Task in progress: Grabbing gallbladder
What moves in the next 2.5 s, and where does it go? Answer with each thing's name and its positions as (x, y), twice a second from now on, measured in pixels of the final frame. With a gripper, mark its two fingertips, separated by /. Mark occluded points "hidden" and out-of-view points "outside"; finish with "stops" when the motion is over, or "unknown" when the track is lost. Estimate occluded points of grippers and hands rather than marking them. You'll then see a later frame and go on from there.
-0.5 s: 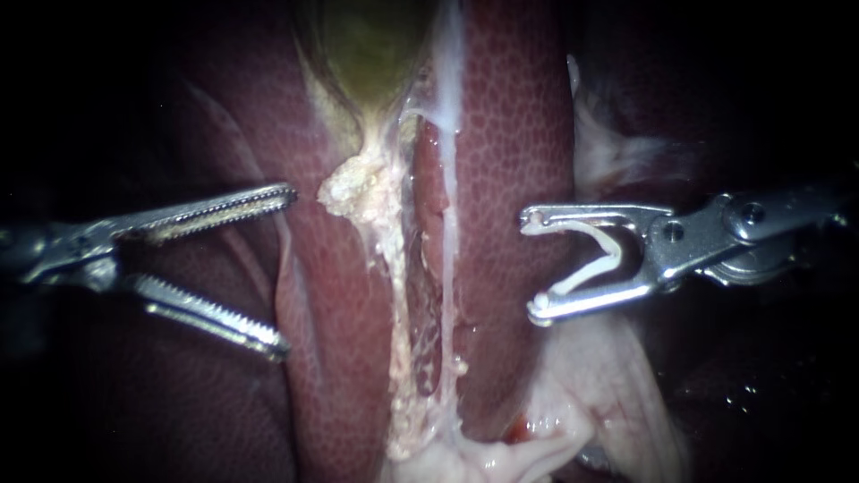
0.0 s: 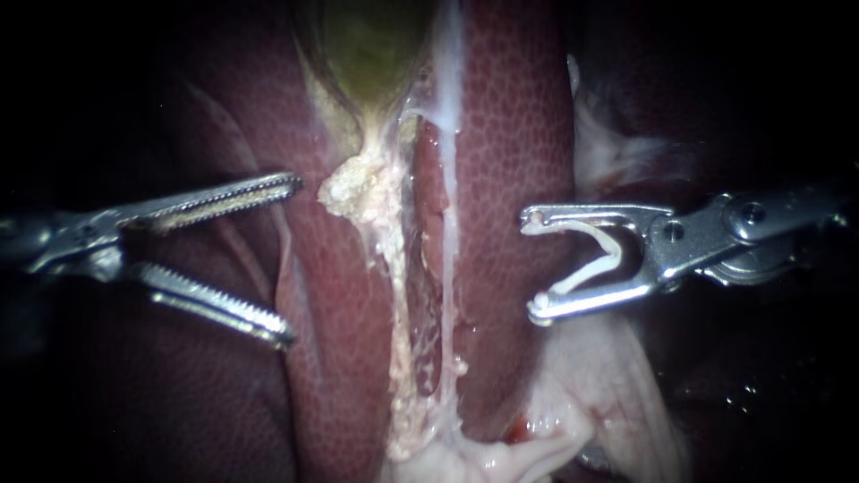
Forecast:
green gallbladder with pale neck: (368, 105) (368, 105) (371, 106) (370, 106) (361, 98) (352, 89)
left gripper: (299, 182)/(293, 341) (342, 152)/(334, 305) (375, 172)/(371, 238) (374, 191)/(374, 200) (341, 171)/(341, 181) (306, 146)/(306, 157)

